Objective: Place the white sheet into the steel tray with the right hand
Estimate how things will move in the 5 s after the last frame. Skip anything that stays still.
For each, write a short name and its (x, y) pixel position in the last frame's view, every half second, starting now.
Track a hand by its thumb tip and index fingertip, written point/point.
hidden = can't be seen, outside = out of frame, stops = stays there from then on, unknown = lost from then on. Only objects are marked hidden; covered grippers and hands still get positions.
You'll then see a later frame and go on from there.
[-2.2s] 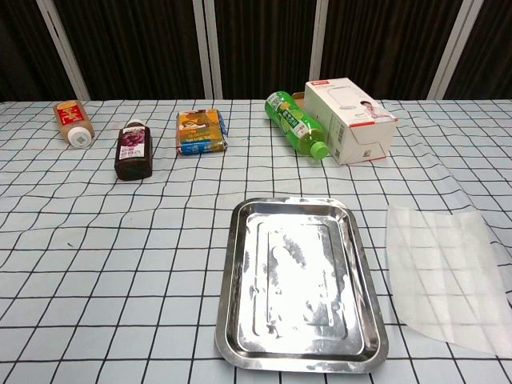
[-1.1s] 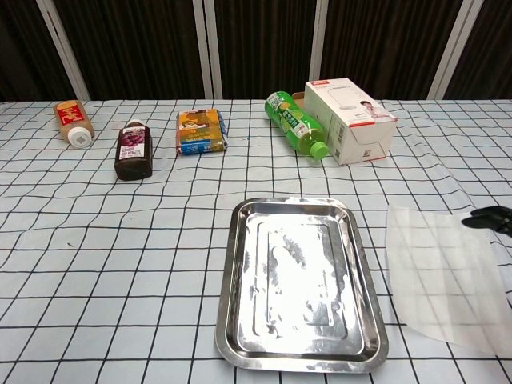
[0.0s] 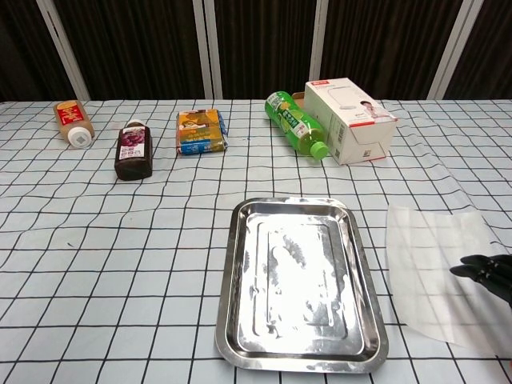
white paper sheet: (446, 277) (447, 276) (447, 275) (446, 273) (442, 268) (442, 252) (427, 227) (383, 194) (351, 197) (330, 237) (309, 260)
right robot hand: (510, 364)/(450, 270) (507, 364)/(448, 274) (504, 362)/(448, 274) (503, 347)/(449, 265) (487, 324)/(464, 287) (466, 277)/(464, 270) (430, 219)/(429, 212) (376, 164)/(375, 158) (353, 173)/(352, 167) (334, 247)/(332, 240) (314, 271)/(312, 264)

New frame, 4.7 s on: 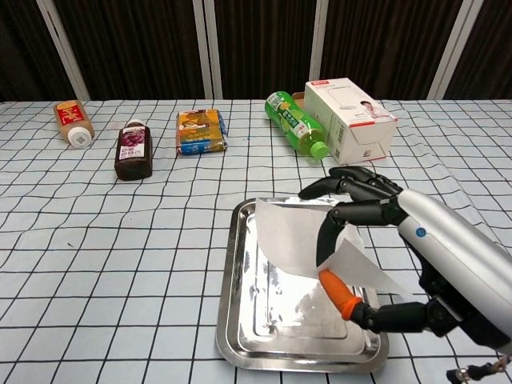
white paper sheet: (318, 247) (303, 268) (291, 281) (287, 272) (277, 275) (277, 279) stops
right robot hand: (322, 274)/(320, 266) (308, 269)/(306, 262) (305, 267)/(303, 261) (318, 279)/(315, 274) (316, 292)/(285, 247) (338, 312)/(297, 213) (415, 298)/(345, 237) (425, 290)/(345, 265) (378, 294)/(307, 275) (360, 307)/(294, 291) (346, 315)/(282, 300)

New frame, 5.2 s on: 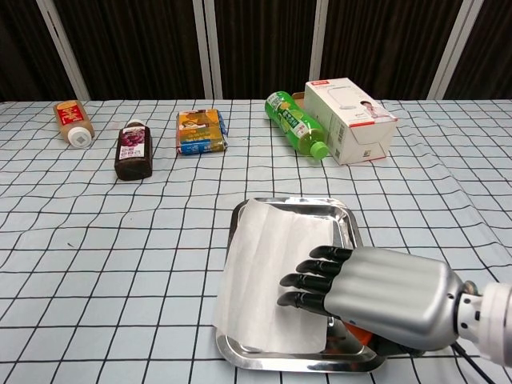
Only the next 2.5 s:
white paper sheet: (277, 280) (282, 278) (288, 280) (288, 280) (288, 278) (293, 282)
right robot hand: (341, 317)/(278, 302) (346, 322)/(286, 309) (354, 326)/(292, 309) (358, 329)/(294, 311) (359, 321)/(294, 304) (362, 307)/(294, 290)

